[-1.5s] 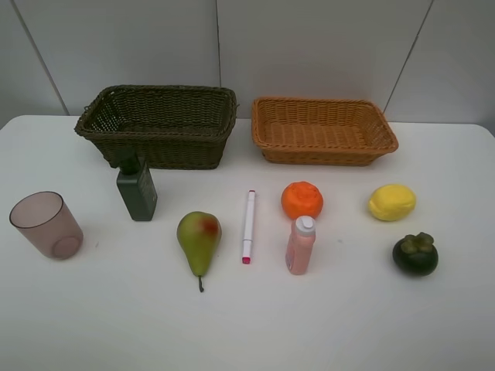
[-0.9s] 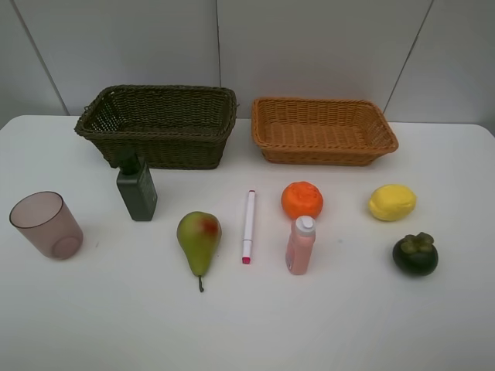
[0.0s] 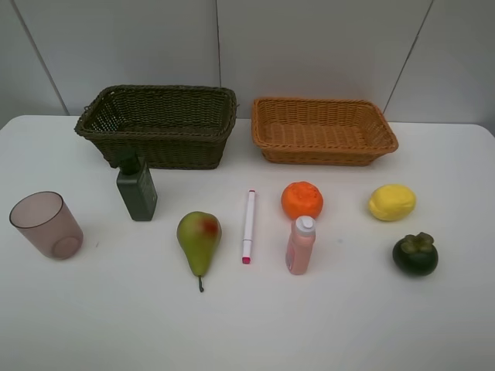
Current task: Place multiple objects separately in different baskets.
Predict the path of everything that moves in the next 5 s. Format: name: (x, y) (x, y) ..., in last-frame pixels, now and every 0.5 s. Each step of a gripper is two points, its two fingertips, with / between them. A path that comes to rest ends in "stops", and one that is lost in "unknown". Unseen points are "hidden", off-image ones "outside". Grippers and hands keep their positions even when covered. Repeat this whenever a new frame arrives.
yellow lemon: (392, 202) (392, 202) (392, 202) (392, 202) (392, 202) (392, 202) (394, 203) (394, 203) (396, 201) (399, 197) (410, 162)
black robot gripper: outside outside outside (466, 119)/(493, 129) (416, 142)/(477, 152) (390, 170)/(448, 179) (376, 190)/(430, 201) (368, 200)/(421, 213) (370, 199)/(420, 213) (374, 196)/(420, 208) (384, 162)/(430, 174)

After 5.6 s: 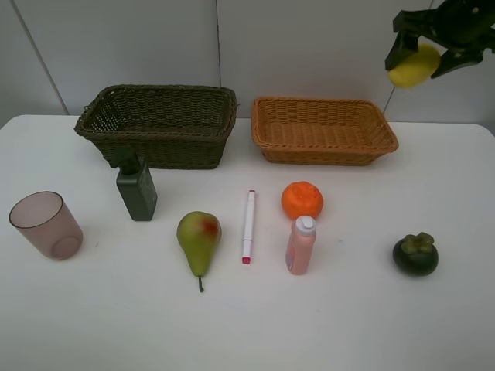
yellow lemon: (413, 66) (371, 92) (357, 111) (355, 117) (346, 121) (336, 124) stops
black robot gripper: (387, 70)/(432, 77) (351, 93)/(387, 103) (339, 113)/(372, 123) (336, 117)/(370, 128) (330, 111)/(368, 123) (335, 104)/(380, 114) (361, 124)/(412, 129) (384, 173)/(440, 172) (393, 223)/(453, 220) (391, 246)/(451, 245) (390, 252)/(448, 253)

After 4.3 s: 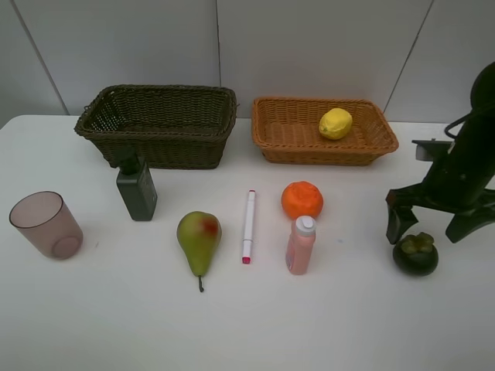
dark mangosteen: (415, 255) (415, 255) (415, 255) (414, 255) (412, 254) (414, 212) (411, 116) (389, 110) (370, 109) (367, 114) (366, 127)
black robot gripper: (392, 243)/(452, 242) (390, 249)/(449, 249) (389, 255)/(446, 257) (390, 259)/(441, 261) (394, 260)/(437, 260) (397, 217)/(440, 218) (394, 121)/(435, 122) (374, 114)/(409, 115) (358, 113)/(387, 114) (355, 118)/(385, 119) (348, 117)/(388, 120)

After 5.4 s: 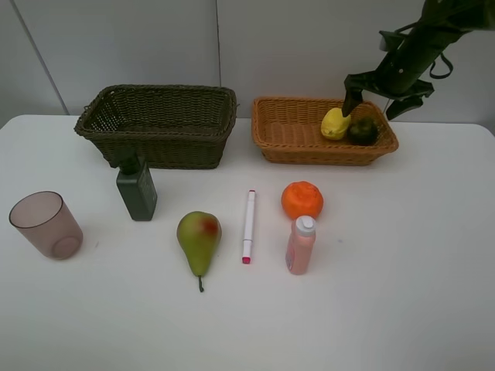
orange fruit: (302, 201) (302, 201) (302, 201) (302, 201) (302, 201) (302, 201) (302, 201) (302, 201) (302, 201) (302, 201) (308, 190)
black robot gripper: (345, 117)/(389, 120) (344, 118)/(390, 123) (314, 126)/(362, 127) (293, 145)/(342, 142) (292, 188)/(341, 184) (284, 193)/(332, 188) (275, 199)/(324, 192) (277, 203)/(325, 195) (284, 203)/(323, 195) (286, 202)/(321, 195) (291, 192)/(327, 184)

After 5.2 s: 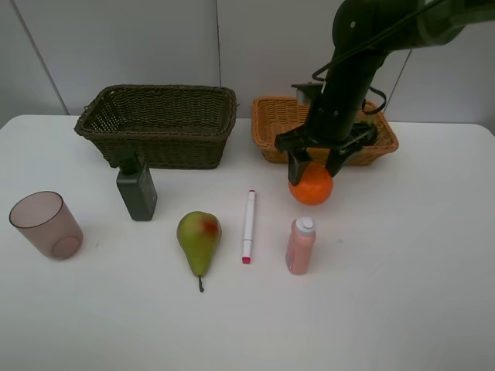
orange fruit: (311, 184) (325, 128) (314, 75) (312, 73) (308, 108) (309, 113) (308, 117) (305, 120) stops
black robot gripper: (294, 185)/(330, 177) (307, 130)/(344, 119) (300, 81)/(332, 68) (302, 78)/(330, 66) (297, 112)/(325, 102) (298, 117)/(327, 106) (299, 118)/(333, 106) (301, 114)/(344, 101) (304, 127)/(355, 112) (308, 159)/(365, 140) (276, 204)/(337, 181)

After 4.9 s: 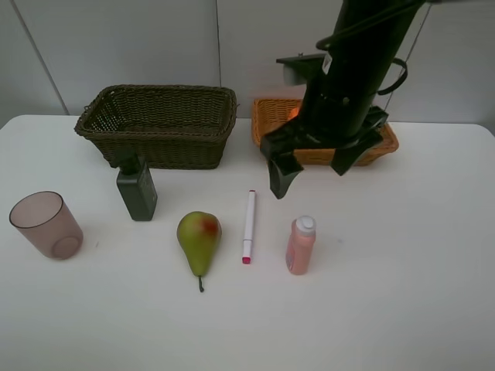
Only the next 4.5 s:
pink bottle with white cap: (301, 246) (301, 246) (301, 246) (301, 246) (299, 249) (287, 222) (258, 140) (234, 106) (213, 106) (191, 106)
black robot gripper: (278, 198)/(340, 175) (261, 237)/(322, 216) (263, 255)/(323, 235) (268, 262)/(318, 245) (278, 263)/(315, 248) (275, 231)/(303, 217) (245, 150)/(278, 133) (222, 117)/(253, 100) (202, 115)/(229, 102) (183, 113)/(205, 103)

